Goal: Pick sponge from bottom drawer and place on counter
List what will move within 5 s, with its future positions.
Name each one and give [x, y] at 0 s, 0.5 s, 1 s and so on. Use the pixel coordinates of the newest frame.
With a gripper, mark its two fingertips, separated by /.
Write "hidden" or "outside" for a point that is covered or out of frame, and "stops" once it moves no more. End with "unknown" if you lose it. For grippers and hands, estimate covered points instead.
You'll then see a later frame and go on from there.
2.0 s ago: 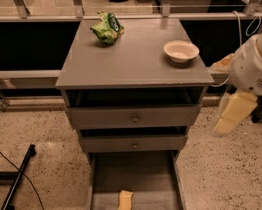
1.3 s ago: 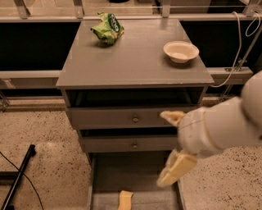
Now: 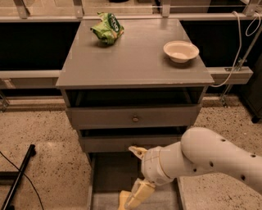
robot gripper: [129, 148]/[127, 207] [140, 141]/[137, 192] [150, 134]/[148, 177] [146, 142]/[146, 183] [144, 142]/[145, 182] [139, 154]/[143, 191] [139, 161]/[145, 197] [138, 166]/[143, 201] [134, 171]/[138, 203] [131, 175]/[136, 207] [129, 181]/[132, 204]

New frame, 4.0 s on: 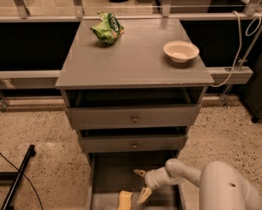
robot gripper: [134, 171]/[138, 203] [131, 175]/[136, 207] [129, 181]/[132, 204] [128, 188]/[129, 199] [127, 192]/[127, 195] [125, 187]/[128, 201] [123, 181]/[130, 206] [122, 178]/[130, 208] [122, 180]/[128, 208] [121, 183]/[126, 208] [122, 185]/[125, 207]

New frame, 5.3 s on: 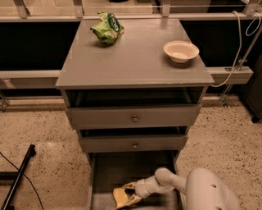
yellow sponge: [121, 198] [121, 187] [121, 187] [122, 187] [127, 184] [134, 175] [141, 151] [141, 152] [141, 146] [142, 137] [142, 128]
robot gripper: [122, 187]/[124, 205] [125, 190]/[125, 194] [127, 188]/[128, 192] [129, 190]/[129, 194] [136, 190]/[136, 194] [143, 181]/[143, 186] [150, 158]/[150, 163] [151, 159]/[150, 163] [151, 153]/[151, 158] [153, 144]/[152, 149] [154, 135]/[154, 140]

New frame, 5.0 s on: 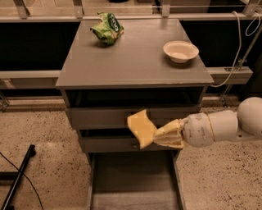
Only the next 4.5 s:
yellow sponge: [142, 128] [134, 118] [123, 96] [116, 81] [111, 73] [108, 65] [108, 54] [109, 57] [111, 64] [111, 64]
robot gripper: [154, 135]/[154, 140] [146, 123]/[146, 128] [134, 100]/[134, 106] [126, 85]/[126, 91] [118, 77]/[118, 82] [112, 68]/[112, 73] [110, 59]/[110, 64] [111, 52]/[111, 69] [113, 32]/[115, 85] [152, 30]/[144, 89]

